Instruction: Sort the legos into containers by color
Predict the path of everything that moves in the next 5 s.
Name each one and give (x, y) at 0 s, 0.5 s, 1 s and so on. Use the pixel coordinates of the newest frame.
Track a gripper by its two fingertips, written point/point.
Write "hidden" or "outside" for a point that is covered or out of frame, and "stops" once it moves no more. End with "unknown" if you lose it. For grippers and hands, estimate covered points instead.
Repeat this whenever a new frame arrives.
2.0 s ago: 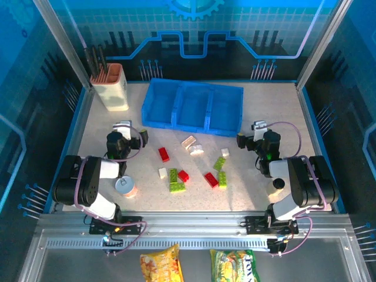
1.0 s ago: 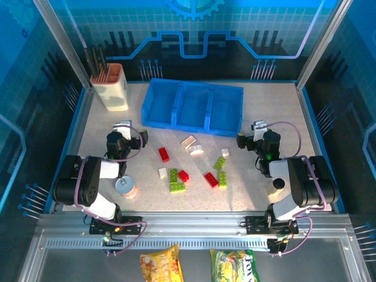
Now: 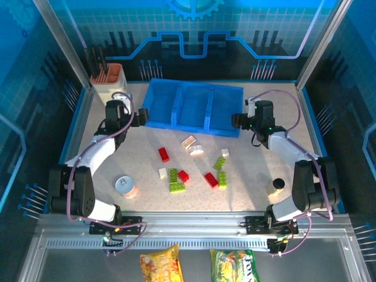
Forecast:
robot's left gripper: (125, 112)/(144, 111) (134, 109)/(150, 108) (131, 123)/(147, 122) (128, 122)/(145, 120) (127, 126)/(144, 123) (126, 129)/(143, 126) (122, 124)/(139, 122) stops
robot's right gripper: (235, 117)/(252, 116) (240, 124)/(254, 124) (244, 121)/(257, 121) (238, 117)/(253, 115) (209, 144)/(222, 138) (185, 173)/(193, 164) (181, 181)/(189, 171) (182, 181)/(188, 173) (183, 179)/(187, 174) (185, 174)/(188, 170) (209, 140)/(213, 138)

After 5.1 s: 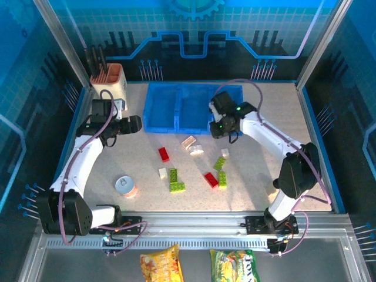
robot's left gripper: (121, 125)/(138, 122) (121, 125)/(138, 122) (121, 125)/(138, 122) (120, 125)/(138, 122) (120, 125)/(138, 122) (128, 125)/(145, 124) (152, 135)/(167, 134) (178, 143)/(192, 142) (181, 139)/(192, 143) (182, 141)/(190, 147) (184, 142)/(190, 147)
robot's right gripper: (215, 133)/(220, 132) (225, 116)/(230, 115) (226, 120)/(230, 119) (226, 113)/(230, 113) (223, 111)/(231, 110) (224, 102)/(233, 101) (228, 117)/(238, 116) (232, 124)/(241, 123) (236, 124)/(246, 123) stops

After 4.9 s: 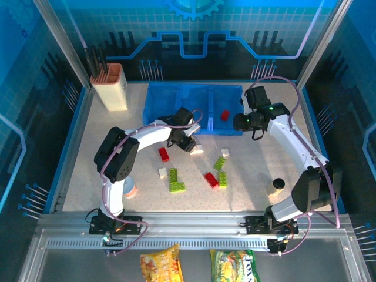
white lego brick: (189, 142) (189, 142) (189, 142) (188, 146) (174, 129) (164, 110) hidden (163, 114) stops
robot's left gripper: (184, 141)/(190, 146) (184, 142)/(190, 146) (185, 142)/(189, 146) (183, 146)/(187, 150) (172, 134)/(177, 136) (161, 111)/(166, 111) (162, 111)/(167, 112) (158, 114)/(167, 115) (155, 109)/(165, 110) (143, 116)/(153, 116) (136, 127)/(146, 127)
robot's right gripper: (237, 125)/(246, 125) (237, 125)/(246, 125) (237, 125)/(247, 125) (238, 125)/(247, 124) (237, 125)/(247, 124) (237, 125)/(247, 124) (237, 125)/(247, 125) (236, 127)/(245, 126) (227, 133)/(236, 131) (220, 160)/(229, 158) (219, 177)/(227, 176)

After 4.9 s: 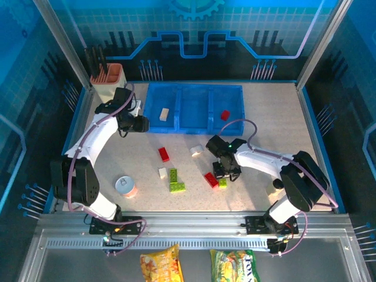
green lego brick: (222, 179) (220, 180) (221, 179) (223, 179) (211, 151) (197, 124) (194, 116) (194, 117) (193, 116) (193, 115) hidden
robot's right gripper: (220, 176)/(228, 175) (216, 177)/(223, 176) (217, 179)/(225, 178) (220, 178)/(225, 177) (207, 150)/(211, 149) (194, 123)/(198, 122) (191, 115)/(195, 115) (191, 116)/(195, 116) (190, 113)/(196, 112) (193, 107)/(200, 106) (195, 129)/(202, 128)

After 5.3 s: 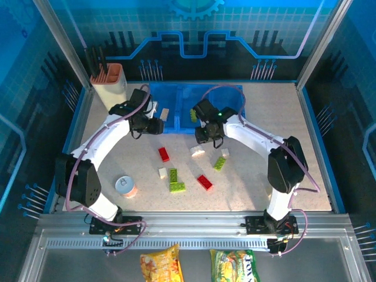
long red lego brick: (204, 183) (204, 183) (204, 183) (204, 183) hidden hidden hidden (220, 118) stops
robot's left gripper: (150, 129)/(160, 129) (153, 145)/(163, 144) stops
robot's right gripper: (200, 139)/(208, 137) (205, 160)/(213, 157) (198, 180)/(207, 173) (204, 188)/(211, 182) (206, 187)/(211, 183) (208, 177)/(213, 174) (216, 142)/(222, 141) (218, 122)/(223, 122) (217, 121)/(222, 121) (217, 122)/(223, 123) (217, 120)/(224, 120)

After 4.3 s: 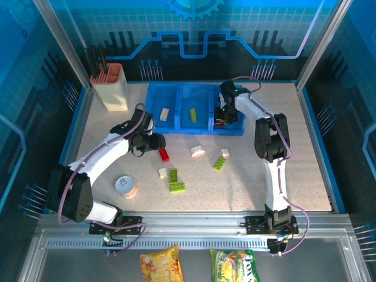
long red lego brick: (164, 155) (164, 155) (164, 155) (164, 155) (164, 155) (166, 152) (168, 150) (170, 147) hidden hidden (229, 112)
robot's left gripper: (153, 146)/(163, 144) (153, 147)/(162, 145) (152, 147)/(162, 145) (154, 148)/(164, 146) (158, 152)/(170, 150) (158, 160)/(169, 157) (160, 159)/(167, 158) (165, 154)/(171, 153) (183, 140)/(189, 140) (210, 125)/(216, 125) (226, 117)/(231, 118)
robot's right gripper: (217, 123)/(222, 124) (217, 121)/(224, 121) (219, 116)/(226, 116) (222, 117)/(230, 116) (229, 123)/(238, 123) (230, 125)/(238, 125) (230, 126)/(239, 126) (232, 127)/(241, 126) (245, 134)/(253, 134) (250, 137)/(259, 138) (252, 136)/(260, 137)

